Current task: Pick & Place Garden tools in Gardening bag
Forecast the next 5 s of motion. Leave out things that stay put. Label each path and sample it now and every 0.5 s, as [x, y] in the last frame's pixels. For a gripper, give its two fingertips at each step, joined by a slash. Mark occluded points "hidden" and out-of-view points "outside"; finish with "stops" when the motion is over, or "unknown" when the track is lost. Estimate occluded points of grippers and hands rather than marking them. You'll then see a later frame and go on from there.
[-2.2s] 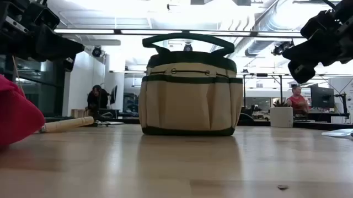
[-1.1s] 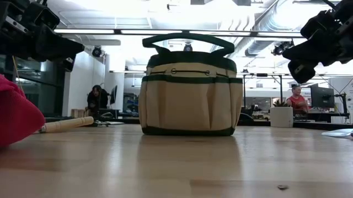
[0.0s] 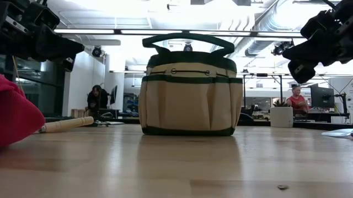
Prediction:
robot's right gripper: [283, 56]/[283, 56] [283, 56]/[283, 56] [283, 56]/[283, 56] [283, 56]/[283, 56] [275, 62]/[275, 62] [273, 63]/[273, 63] [273, 62]/[273, 62] [276, 60]/[276, 60] [273, 55]/[273, 55] [270, 58]/[270, 58] [290, 46]/[290, 46]

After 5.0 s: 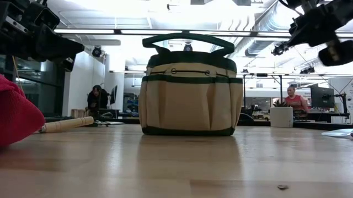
robot's right gripper: [290, 46]/[290, 46] [332, 46]/[332, 46] outside outside outside outside outside outside outside outside outside

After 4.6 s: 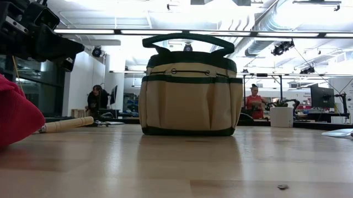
dark strap with clips: hidden hidden hidden [301, 3] [285, 7] [269, 12] [253, 14] [247, 15] [244, 18] [238, 11] [238, 3]
robot's left gripper: [85, 39]/[85, 39] [85, 39]/[85, 39] [85, 39]/[85, 39] [85, 39]/[85, 39] [86, 40]/[86, 40] [89, 40]/[89, 40] [91, 32]/[91, 32] [95, 13]/[94, 10] [112, 7]/outside outside outside

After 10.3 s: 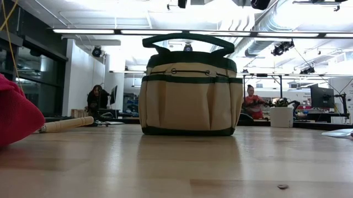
tan and green gardening bag: [190, 90] [164, 83] [153, 79] stops
dark strap with clips: hidden [216, 16] [213, 10] [223, 9] [205, 9] [206, 9] [210, 9] [210, 10] [218, 12] [220, 12] [230, 11]

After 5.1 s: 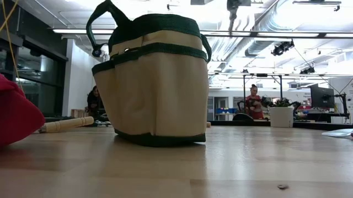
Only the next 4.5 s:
dark strap with clips: [233, 10] [257, 10] [234, 8] [200, 5] [185, 7] [184, 11] hidden hidden hidden hidden

